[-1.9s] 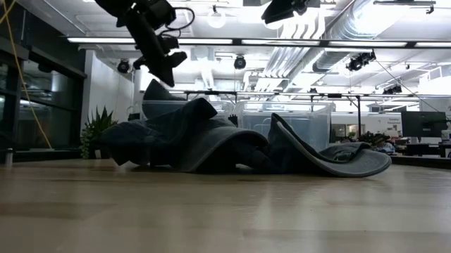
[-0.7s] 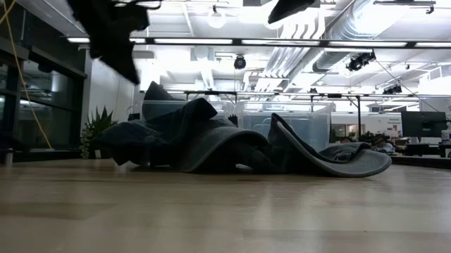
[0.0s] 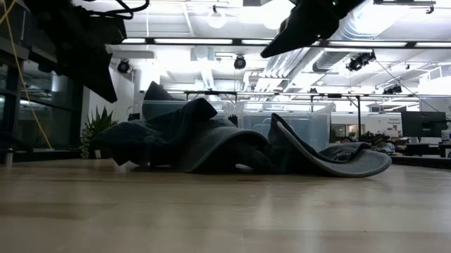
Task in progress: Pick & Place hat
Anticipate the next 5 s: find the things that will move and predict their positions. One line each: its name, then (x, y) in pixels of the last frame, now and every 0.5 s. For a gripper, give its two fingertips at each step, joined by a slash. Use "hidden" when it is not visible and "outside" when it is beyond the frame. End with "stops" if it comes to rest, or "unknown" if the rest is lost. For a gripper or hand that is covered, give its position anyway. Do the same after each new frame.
dark blue baseball cap: (154, 134) (154, 134) (154, 134) (154, 134) (154, 135) (153, 136) (153, 132) (152, 124) (172, 93) (191, 62) (208, 36)
robot's left gripper: (115, 101)/(115, 101) (117, 100)/(117, 100) (109, 101)/(109, 100) (120, 101)/(127, 97) (112, 132)/(129, 129) (110, 140)/(125, 137) (116, 139)/(117, 138) (126, 115)/(126, 115) (151, 74)/(151, 74) (182, 23)/(182, 23) (196, 4)/(196, 4)
robot's right gripper: (263, 55)/(261, 55) (265, 72)/(262, 67) (265, 72)/(263, 69) (267, 75)/(265, 74) (268, 77)/(266, 76) (268, 78)/(266, 77) (268, 78)/(266, 77) (269, 76)/(266, 75) (270, 58)/(269, 49) (269, 41)/(267, 26) (261, 23)/(260, 1)

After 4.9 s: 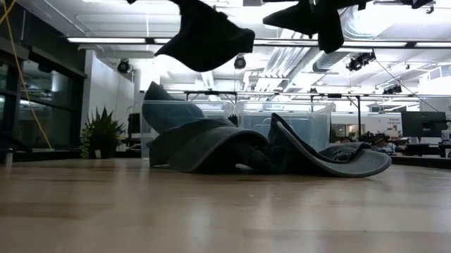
dark blue baseball cap: (207, 37) (210, 34) (210, 33) (210, 36) (210, 39) (210, 38) (233, 52) (235, 43) (238, 28) (236, 14) (232, 6)
robot's left gripper: (192, 8)/(192, 8) (199, 1)/(199, 1) (199, 1)/(199, 1) outside outside outside outside (165, 15)/(175, 6) (181, 49)/(188, 42) (200, 41)/(202, 27) (206, 23)/(206, 7)
robot's right gripper: (262, 20)/outside (248, 34)/(249, 9) (235, 27)/(239, 4) (228, 18)/(231, 3) (232, 17)/(232, 17) (235, 25)/(235, 25) (237, 28)/(237, 28) outside outside outside outside

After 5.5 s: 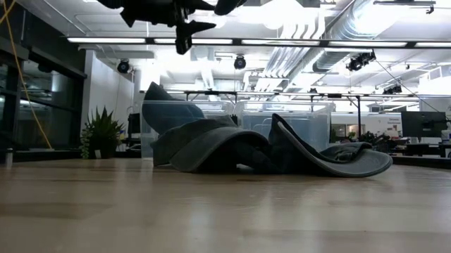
dark blue baseball cap: (230, 3) (230, 3) (222, 1) (223, 1) (230, 1) (242, 2) (247, 8) (226, 32) (206, 55) (188, 79) (182, 97)
dark blue baseball cap: (170, 112) (170, 112) (170, 112) (170, 112) (170, 112) (170, 112) (170, 112) (170, 112) (170, 112) (169, 114) (167, 121)
robot's left gripper: (215, 25)/(214, 9) (219, 14)/outside outside outside outside outside outside (223, 4)/(223, 4) (201, 40)/(201, 40) (182, 58)/(183, 58) (183, 85)/(183, 85)
robot's right gripper: outside outside outside outside outside outside outside outside outside (289, 40)/(290, 34) (289, 61)/(290, 53)

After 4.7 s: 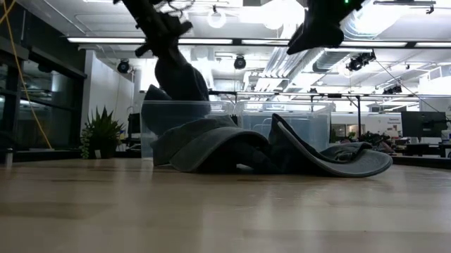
dark blue baseball cap: (182, 88) (181, 100) (178, 102) (175, 105) (172, 108) stops
dark blue baseball cap: (168, 115) (166, 122) (161, 122) (158, 124) (155, 126) stops
clear plastic bin: (187, 129) (185, 129) (179, 129) (176, 129) (173, 129) stops
robot's left gripper: (180, 70)/(181, 69) (183, 88)/(183, 88) (178, 83)/(179, 82) (171, 78)/(172, 78) (169, 88)/(170, 88) (169, 94)/(172, 94) (159, 81)/(171, 80) (161, 61)/(166, 61) (165, 56)/(166, 56) (164, 63)/(164, 63) (163, 72)/(163, 72)
robot's right gripper: (288, 53)/(289, 46) (290, 61)/(291, 54) (289, 61)/(290, 54) (289, 61)/(290, 55) (288, 61)/(290, 55) (289, 62)/(290, 56) (290, 64)/(291, 59) stops

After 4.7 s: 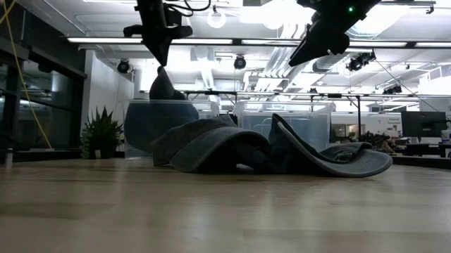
dark blue baseball cap: (171, 106) (173, 109) (174, 112) (173, 112) (173, 112) (173, 112) (173, 112) (170, 112) (166, 104) (165, 94) (161, 103)
dark blue baseball cap: (154, 126) (155, 127) (156, 127) (156, 127) (156, 127) (156, 127) (156, 127) (151, 128) (142, 129) stops
clear plastic bin: (171, 129) (172, 129) (173, 129) (173, 129) (173, 129) (173, 129) (173, 129) (167, 129) (158, 129) stops
robot's left gripper: (164, 67)/(164, 67) (163, 76)/(163, 76) (164, 78)/(164, 78) (160, 73)/(160, 73) (154, 64)/(157, 65) (149, 69)/(163, 71) (143, 82)/(159, 83) (157, 89)/(165, 89) (159, 82)/(159, 82) (157, 61)/(158, 60) (157, 76)/(157, 75)

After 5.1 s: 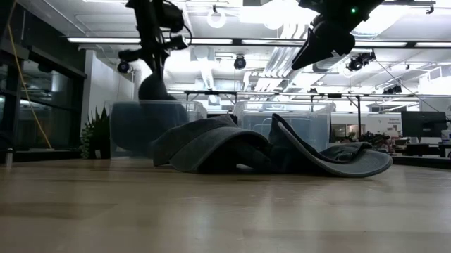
robot's left gripper: (158, 81)/(159, 81) (160, 89)/(162, 89) (154, 83)/(165, 82) (162, 49)/(172, 47) (175, 48)/(175, 47) (175, 50)/(175, 50) (153, 56)/(153, 56) (155, 94)/(155, 94) (180, 122)/(180, 122) (204, 112)/(200, 126) (222, 118)/(222, 145)
robot's right gripper: (294, 69)/(294, 64) (297, 72)/(297, 67) (298, 72)/(298, 68) (298, 72)/(298, 68) (309, 81)/(308, 77) (312, 81)/(310, 77) (318, 69)/(313, 64) (320, 65)/(315, 61) stops

